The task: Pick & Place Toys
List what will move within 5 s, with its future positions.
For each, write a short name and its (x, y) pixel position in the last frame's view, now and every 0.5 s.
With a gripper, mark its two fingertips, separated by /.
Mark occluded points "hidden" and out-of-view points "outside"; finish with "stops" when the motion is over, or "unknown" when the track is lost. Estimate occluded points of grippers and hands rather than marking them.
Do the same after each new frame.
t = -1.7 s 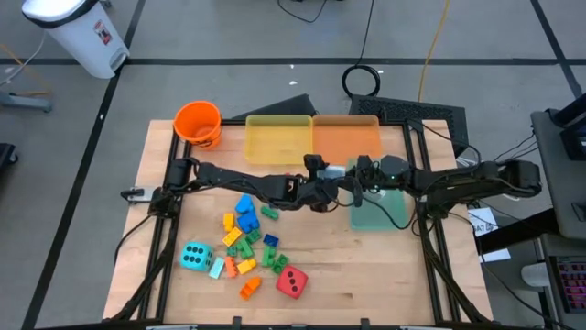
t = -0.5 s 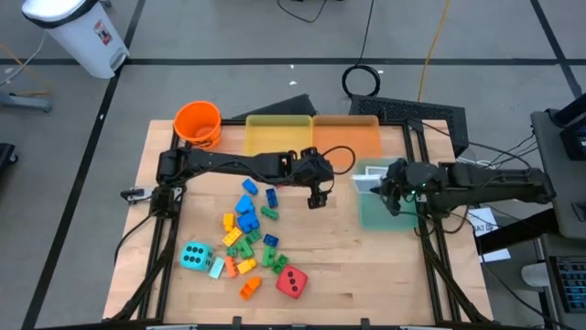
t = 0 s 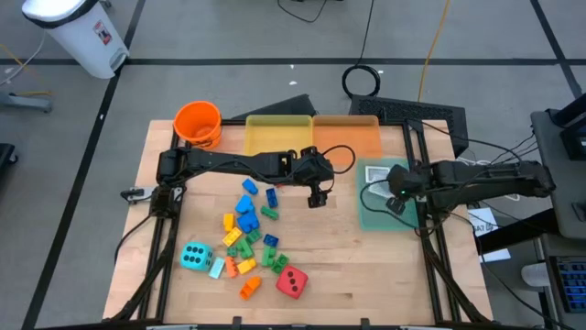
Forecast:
light blue card deck: (392, 193) (383, 195) (374, 196) (369, 201) stops
small rounded blue block: (249, 186) (249, 186) (249, 186) (249, 186) (249, 186) (249, 186) (249, 186) hidden hidden hidden (262, 184)
robot's left gripper: (327, 166)/(331, 189) (326, 167)/(330, 190) (325, 167)/(328, 190) (325, 168)/(329, 191) (306, 165)/(313, 187) (274, 169)/(282, 187) (243, 173)/(254, 191) (249, 171)/(250, 191) (250, 176)/(250, 195) (256, 183)/(257, 190) (255, 181)/(259, 193)
robot's right gripper: (393, 188)/(393, 188) (377, 201)/(378, 199) (371, 204)/(375, 194) (368, 178)/(372, 169) (362, 171)/(366, 162) (356, 169)/(360, 160) (352, 172)/(356, 163) (351, 176)/(354, 166) stops

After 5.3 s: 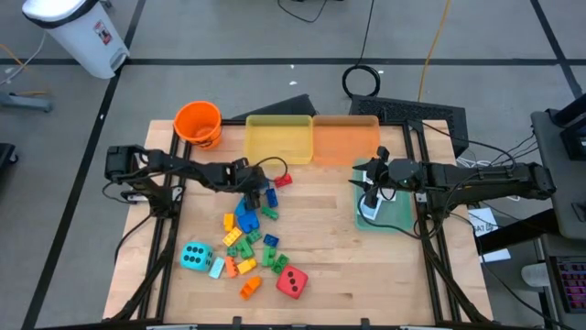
small rounded blue block: (262, 183) (263, 177) (279, 170) (293, 169) (289, 168) (290, 171) (294, 173) (299, 171) (313, 157) (327, 143) (342, 143)
robot's left gripper: (256, 181)/(259, 193) (257, 179)/(259, 185) (280, 165)/(283, 172) (290, 164)/(292, 171) (285, 163)/(287, 170) (287, 165)/(289, 172) (293, 169)/(294, 176) (294, 171)/(295, 178) (292, 169)/(298, 188) (281, 161)/(291, 182) (284, 165)/(293, 184)
robot's right gripper: (350, 178)/(352, 169) (350, 178)/(352, 169) (332, 179)/(334, 170) (297, 180)/(299, 166) (291, 174)/(293, 165) (294, 176)/(297, 163) (292, 180)/(294, 167) (292, 178)/(293, 171) (297, 174)/(298, 170) (321, 144)/(323, 141) (336, 140)/(341, 136)

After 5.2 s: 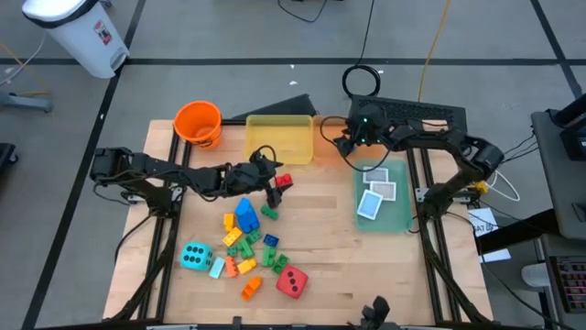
red block: (283, 181) (283, 181) (285, 182) (290, 185) (308, 191) (315, 192) (313, 192) (323, 180) (348, 136) (346, 132) (342, 131)
robot's left gripper: (284, 165)/(293, 184) (280, 172)/(289, 189) (280, 176)/(288, 193) (286, 183)/(289, 190) (308, 188)/(310, 196) (315, 190)/(316, 198) (313, 190)/(315, 198) (308, 181)/(312, 204) (306, 177)/(312, 200) (299, 169)/(309, 190) (266, 183)/(283, 196)
robot's right gripper: (334, 139)/(340, 132) (326, 145)/(331, 133) (323, 153)/(327, 141) (321, 164)/(324, 152) (324, 195)/(322, 181) (315, 200)/(314, 186) (315, 195)/(314, 190) (325, 181)/(325, 176) (348, 138)/(351, 135) (349, 136)/(357, 128) (341, 153)/(347, 140)

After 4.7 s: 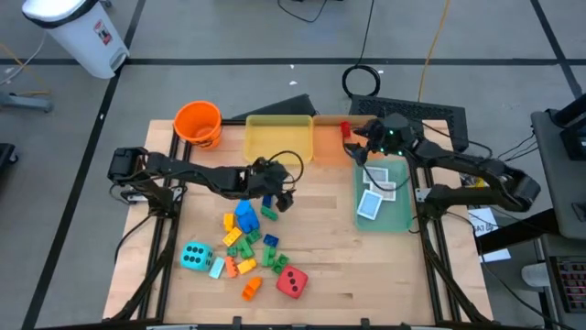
dark blue block: (266, 199) hidden hidden hidden (301, 189) (312, 194) (315, 195) (317, 193) (319, 191) (332, 175) (350, 150)
robot's left gripper: (282, 172)/(295, 190) (264, 190)/(281, 202) (256, 200)/(273, 209) (264, 198)/(269, 202) (307, 191)/(310, 198) (312, 192)/(314, 200) (313, 194)/(315, 201) (316, 193)/(318, 200) (316, 192)/(319, 202) (314, 186)/(320, 207) (313, 185)/(319, 205)
robot's right gripper: (344, 143)/(352, 132) (340, 157)/(345, 144) (340, 162)/(344, 150) (340, 162)/(343, 151) (336, 172)/(338, 160) (321, 195)/(319, 181) (321, 204)/(315, 190) (319, 201)/(315, 189) (318, 197)/(316, 192) (333, 162)/(334, 157) (354, 136)/(359, 132)

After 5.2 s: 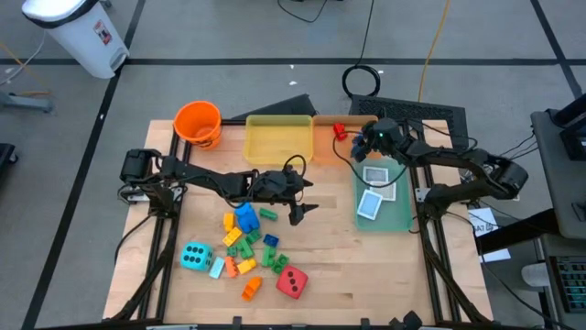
large sloped blue block: (244, 208) (244, 209) (244, 210) (244, 212) (242, 214) (241, 217) hidden hidden hidden hidden (289, 186)
blue rectangular brick: (248, 222) (248, 222) (248, 222) (249, 222) (246, 223) (246, 224) (253, 229) (255, 236) stops
robot's left gripper: (314, 185)/(318, 205) (274, 183)/(284, 201) (233, 198)/(251, 209) (237, 203)/(255, 210) (236, 191)/(254, 197) (229, 206)/(248, 211) (239, 198)/(257, 205) (236, 198)/(254, 206) (237, 199)/(251, 205) (240, 197)/(252, 203) (279, 185)/(289, 194)
robot's right gripper: (355, 137)/(361, 131) (349, 145)/(361, 132) (344, 154)/(354, 140) (344, 154)/(354, 140) (344, 154)/(354, 140) (344, 154)/(354, 140) (344, 154)/(354, 140) (344, 154)/(354, 140) (344, 154)/(354, 140) (344, 154)/(354, 140) (340, 167)/(345, 151)

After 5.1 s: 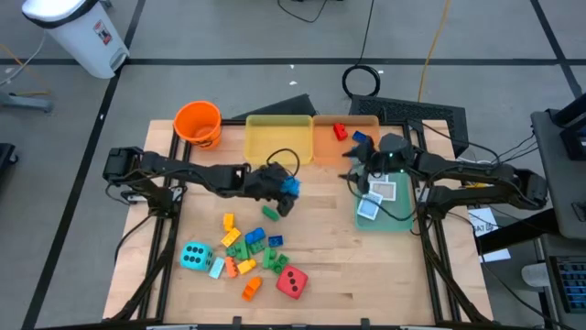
large sloped blue block: (289, 186) (302, 206) (301, 210) (299, 214) (308, 204) (322, 176) (338, 145) (344, 144) stops
long green block: (270, 214) (270, 214) (270, 214) (270, 214) (270, 214) (270, 214) (270, 214) (270, 214) (268, 214) (261, 215) (256, 216)
robot's left gripper: (290, 186)/(298, 197) (303, 207)/(305, 218) (302, 211)/(304, 222) (301, 213)/(302, 224) (305, 196)/(308, 208) (310, 170)/(314, 184) (306, 165)/(313, 179) (296, 171)/(304, 186) (279, 193)/(277, 212) (274, 203)/(273, 221) (262, 196)/(268, 213)
robot's right gripper: (339, 174)/(341, 158) (323, 208)/(319, 189) (304, 216)/(300, 200) (303, 217)/(301, 211) (305, 209)/(303, 204) (325, 173)/(326, 168) (339, 146)/(341, 141) (338, 148)/(346, 132) (334, 173)/(338, 154) (334, 179)/(337, 160) (334, 179)/(337, 160)

